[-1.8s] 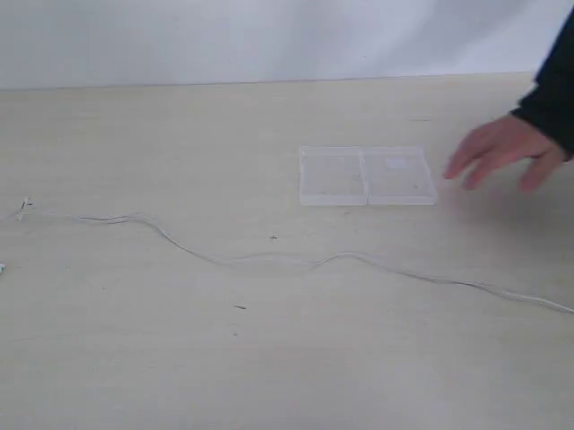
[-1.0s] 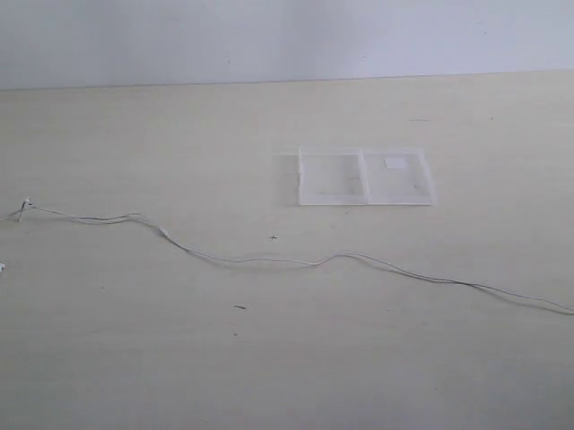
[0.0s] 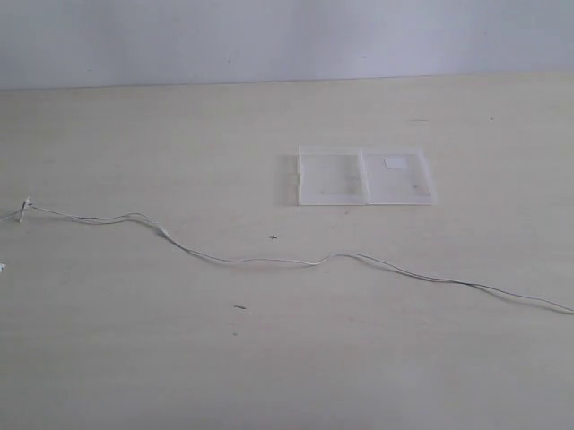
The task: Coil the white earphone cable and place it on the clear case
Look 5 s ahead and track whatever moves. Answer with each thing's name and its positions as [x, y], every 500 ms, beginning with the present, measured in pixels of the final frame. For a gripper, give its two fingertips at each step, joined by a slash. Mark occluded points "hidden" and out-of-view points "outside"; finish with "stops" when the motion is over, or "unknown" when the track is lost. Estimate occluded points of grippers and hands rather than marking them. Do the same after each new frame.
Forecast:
white earphone cable: [285, 260] [285, 260] [285, 260] [285, 260] [285, 260] [285, 260] [285, 260] [285, 260] [285, 262] [285, 249] [281, 202]
robot's right gripper: outside outside outside [460, 69]/[485, 63] [333, 233]/[335, 214] [352, 276]/[355, 251] [345, 269]/[350, 242] [333, 276]/[336, 247] [340, 271]/[340, 270] [338, 251]/[338, 250] [353, 173]/[354, 172]

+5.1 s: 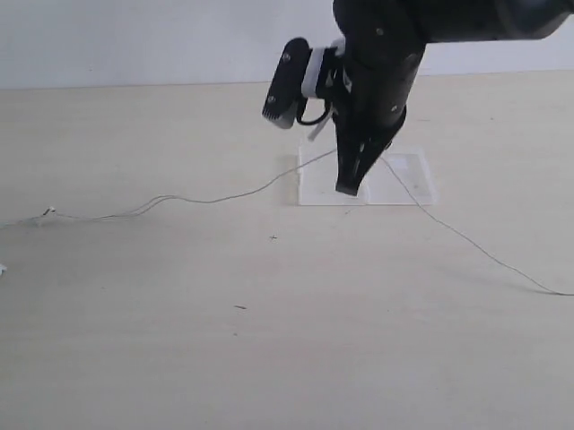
white earphone cable: [280, 191] [278, 157] [300, 140] [317, 126] [347, 120] [412, 117] [410, 122] [391, 130] [377, 121] [375, 124] [369, 128]
robot's left gripper: outside outside outside outside outside outside outside outside outside outside [301, 1]/[343, 56]
robot's right gripper: [360, 149]/[360, 148] [384, 1]/outside outside outside outside stops

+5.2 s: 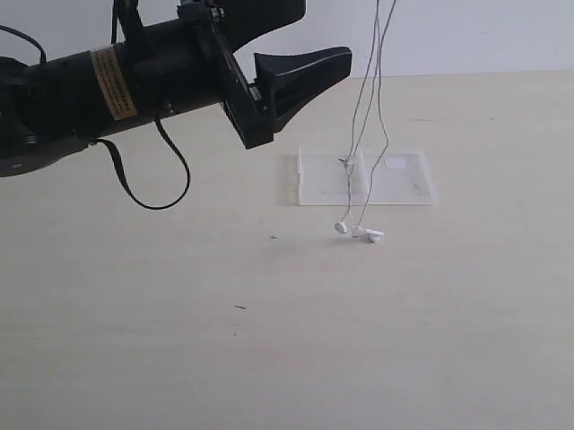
white earphone cable: [367, 130] [375, 133] [366, 134] [372, 136] [368, 136] [370, 136] [372, 134] [324, 116] [300, 123] [327, 90] [291, 94]
robot's left gripper: [302, 2]/[344, 58] [291, 6]/[336, 56] [351, 45]/[395, 94] [381, 48]/[420, 88] [391, 60]/[407, 76] [391, 82]/[407, 99] [392, 70]/[393, 70] [347, 16]/[347, 16] [318, 17]/[318, 17] outside outside
robot's right gripper: outside outside outside outside outside outside outside outside outside outside [468, 37]/[511, 11]

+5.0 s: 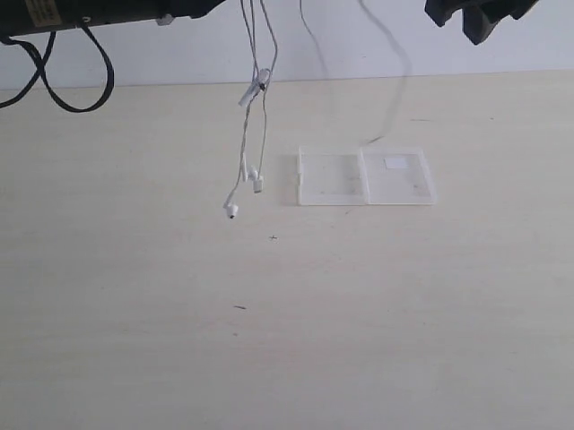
white earphone cable: [291, 94] [274, 104] [242, 98] [218, 96] [230, 107] [231, 113] [236, 107] [238, 114] [240, 121] [240, 116] [240, 112]
robot's right gripper: [468, 37]/[511, 11] [435, 35]/[483, 3] outside [310, 54]/[347, 17] [257, 104]/[285, 68] [230, 127]/[261, 83] [218, 131]/[246, 86] [214, 131]/[239, 88] [224, 129]/[255, 93] [240, 142]/[273, 109] [225, 129]/[255, 89]

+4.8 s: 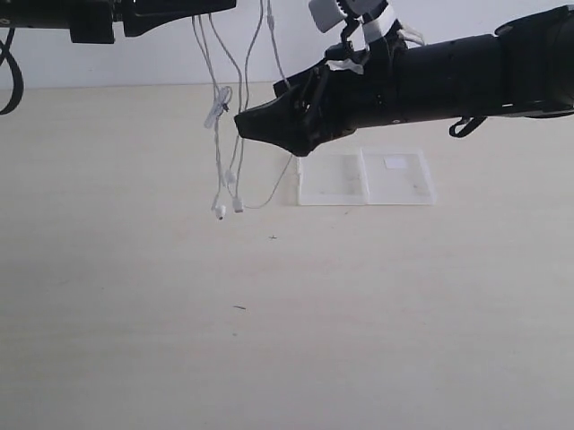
white earphone cable: [240, 109] [239, 115] [238, 113] [237, 109] [237, 106] [236, 108] [249, 109] [262, 101] [273, 82] [291, 74] [314, 89]
robot's left gripper: outside outside outside/[235, 0] outside outside outside outside outside [183, 29]/[183, 30] [182, 41]/[196, 69] [175, 30]/[201, 81]
robot's right gripper: [240, 127]/[276, 97] [225, 137]/[250, 95] [214, 132]/[234, 84] [201, 123]/[221, 85] [199, 133]/[217, 102] [200, 133]/[217, 111] [223, 119]/[224, 118] [250, 110]/[251, 110] [282, 95]/[283, 94] [308, 80]/[309, 79] [338, 78]/[339, 77]

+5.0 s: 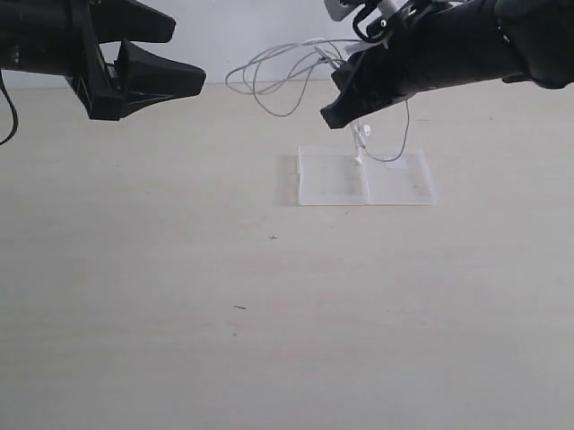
white earphone cable: [316, 90] [337, 111] [361, 116] [367, 138] [360, 143] [363, 156] [364, 154] [370, 154] [374, 161] [371, 167] [368, 173]
robot's left gripper: [174, 29]/[201, 81] [171, 22]/[200, 72] [170, 16]/[202, 62] [170, 14]/[202, 60] [170, 14]/[203, 59] [170, 12]/[203, 58] [170, 10]/[203, 57] [171, 9]/[203, 58] [171, 8]/[203, 56] stops
robot's right gripper: [339, 81]/[340, 80] [348, 86]/[349, 85] [384, 98]/[385, 97] [385, 119]/[386, 118] [372, 128]/[372, 128] [372, 135]/[373, 135] [373, 133]/[374, 132] [385, 131]/[386, 130] [384, 144]/[385, 143] [382, 166]/[383, 165] [375, 181]/[387, 159]

